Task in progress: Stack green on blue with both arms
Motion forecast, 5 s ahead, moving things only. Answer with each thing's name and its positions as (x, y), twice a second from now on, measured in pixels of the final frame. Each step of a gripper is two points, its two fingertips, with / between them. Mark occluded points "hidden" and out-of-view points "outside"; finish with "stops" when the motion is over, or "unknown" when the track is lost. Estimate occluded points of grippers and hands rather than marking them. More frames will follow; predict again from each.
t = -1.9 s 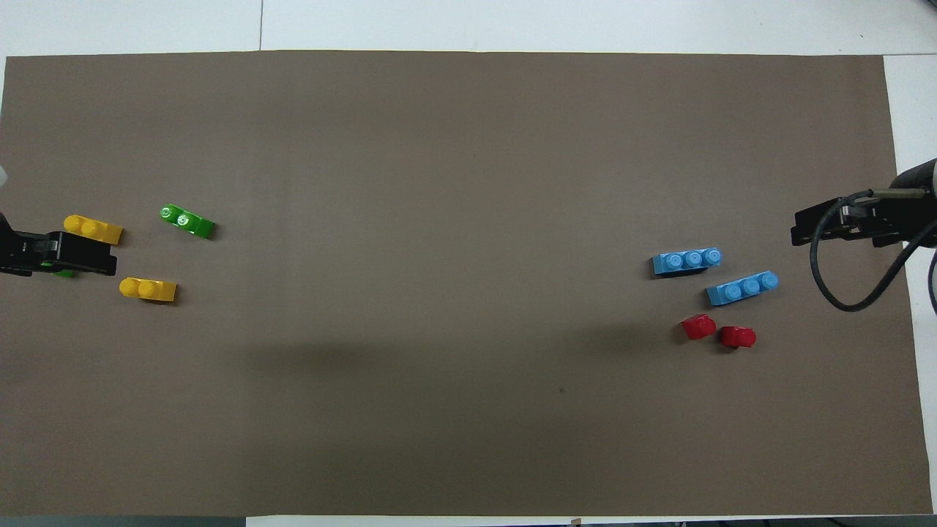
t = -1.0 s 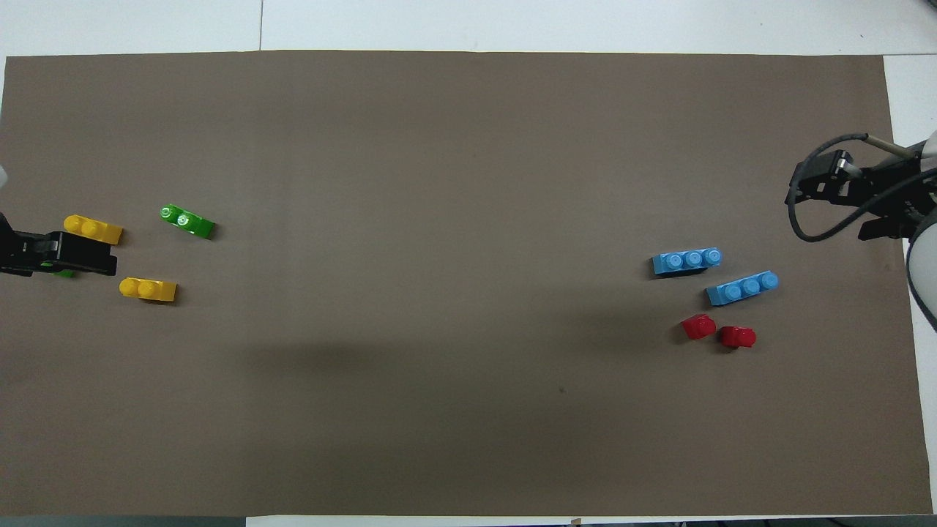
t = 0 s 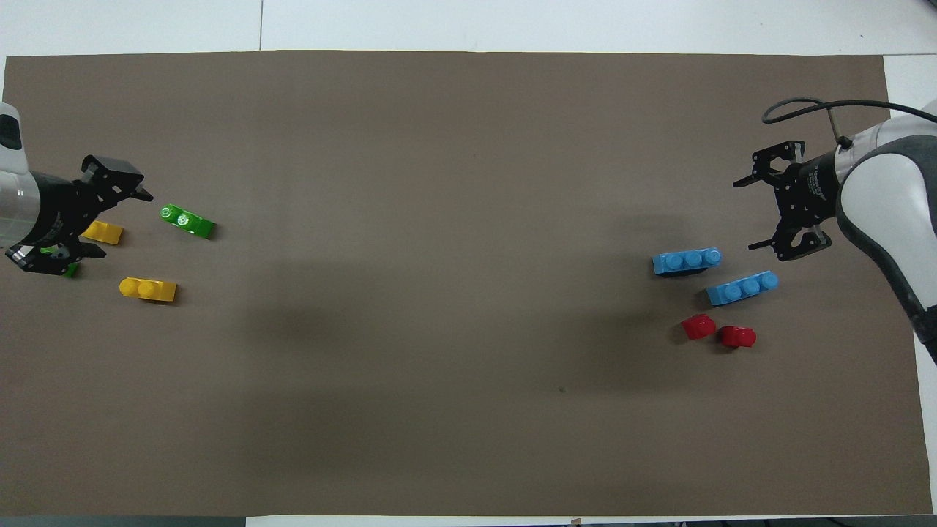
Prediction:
green brick: (187, 221) (187, 221) (187, 221) (187, 221) (187, 221) (187, 220) (185, 219) (182, 216) (171, 216) (175, 224) (251, 232)
blue brick: (687, 262) (687, 262) (687, 262) (687, 262) (687, 262) (686, 260) (685, 257) (674, 246) (623, 240) (539, 260) (478, 284)
robot's left gripper: (140, 196)/(95, 248) (159, 191)/(125, 241) (155, 186)/(130, 237) (171, 184)/(152, 234) (179, 188)/(160, 236) (181, 187)/(162, 235) (177, 200)/(168, 222) (176, 201)/(168, 218) (157, 199)/(150, 218) (151, 209)/(145, 231) (234, 217)/(232, 240)
robot's right gripper: (753, 243)/(739, 186) (731, 258)/(715, 205) (725, 265)/(710, 214) (715, 274)/(702, 224) (712, 280)/(699, 230) (707, 275)/(698, 229) (701, 266)/(696, 241) (702, 250)/(698, 231) (635, 245)/(629, 226) (547, 270)/(544, 250) (493, 291)/(493, 271)

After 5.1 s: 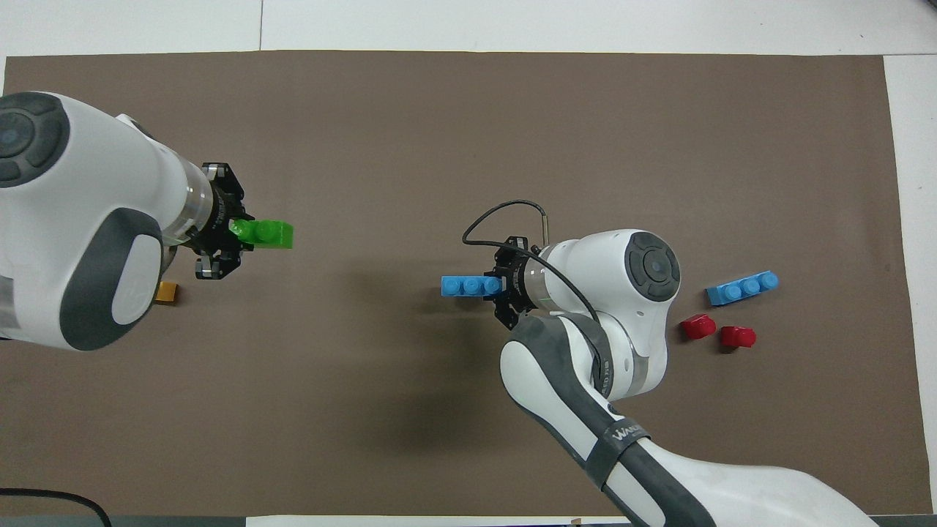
green brick: (261, 233) (345, 270) (401, 293) (427, 300) (443, 303) stops
blue brick: (470, 287) (457, 298) stops
robot's left gripper: (244, 220)/(243, 243) (327, 257)/(327, 280) (383, 281)/(384, 303) (418, 293)/(419, 314) (428, 293)/(429, 313) (430, 292)/(431, 312) (426, 283)/(427, 314) (358, 233)/(357, 291) (271, 203)/(257, 263) (201, 201)/(161, 250) (169, 209)/(107, 238)
robot's right gripper: (489, 295)/(489, 275) (473, 308)/(473, 289) (473, 312)/(474, 293) (473, 312)/(474, 293) (473, 312)/(474, 293) (473, 312)/(474, 293) (474, 312)/(474, 293) (485, 328)/(487, 281) (555, 302)/(550, 251) (663, 281)/(636, 230) (754, 268)/(703, 227)

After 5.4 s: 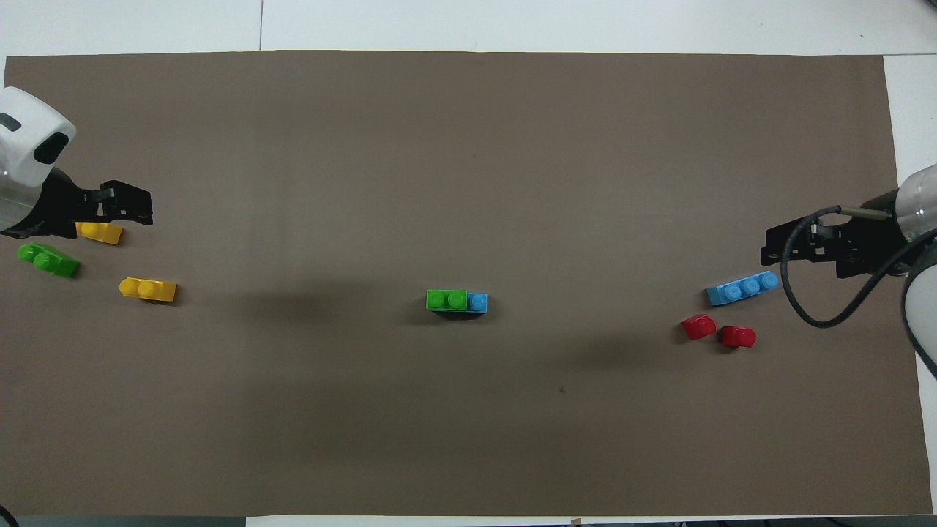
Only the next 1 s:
robot's left gripper: (145, 216)/(73, 229) (130, 226)/(54, 234) (129, 228)/(53, 233)
robot's right gripper: (834, 269)/(764, 256) (875, 248)/(797, 246) (874, 248)/(796, 246)

